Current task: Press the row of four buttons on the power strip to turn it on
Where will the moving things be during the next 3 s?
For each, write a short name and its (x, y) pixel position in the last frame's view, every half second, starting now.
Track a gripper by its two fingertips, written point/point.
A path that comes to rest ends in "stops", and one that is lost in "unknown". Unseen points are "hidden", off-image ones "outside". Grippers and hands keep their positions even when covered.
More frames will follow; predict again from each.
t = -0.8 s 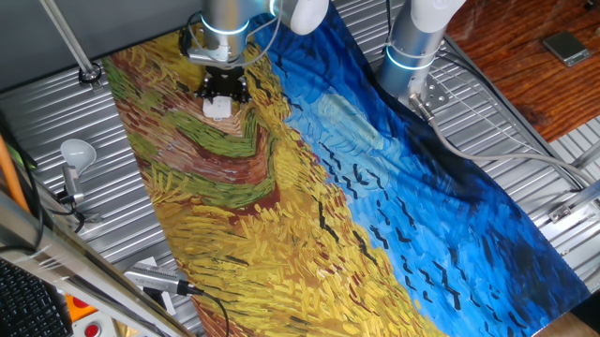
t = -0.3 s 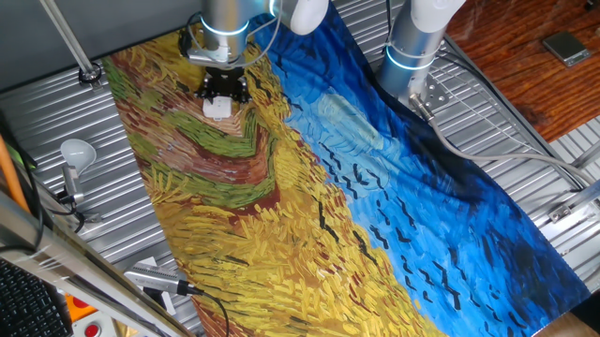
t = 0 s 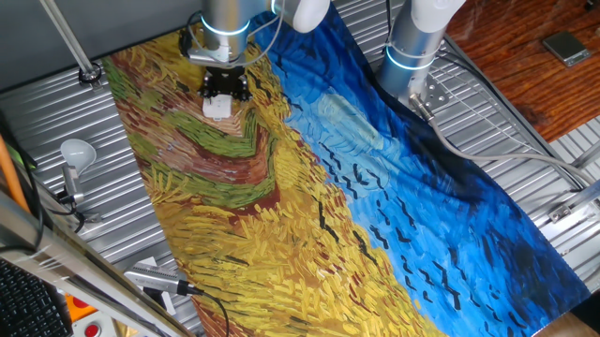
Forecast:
black robot gripper: (213, 92)/(237, 94) (224, 85)/(232, 86) (226, 84)/(232, 85) (224, 91)/(231, 92) (218, 120)/(225, 121) (222, 122)/(229, 123) (226, 139)/(232, 140)

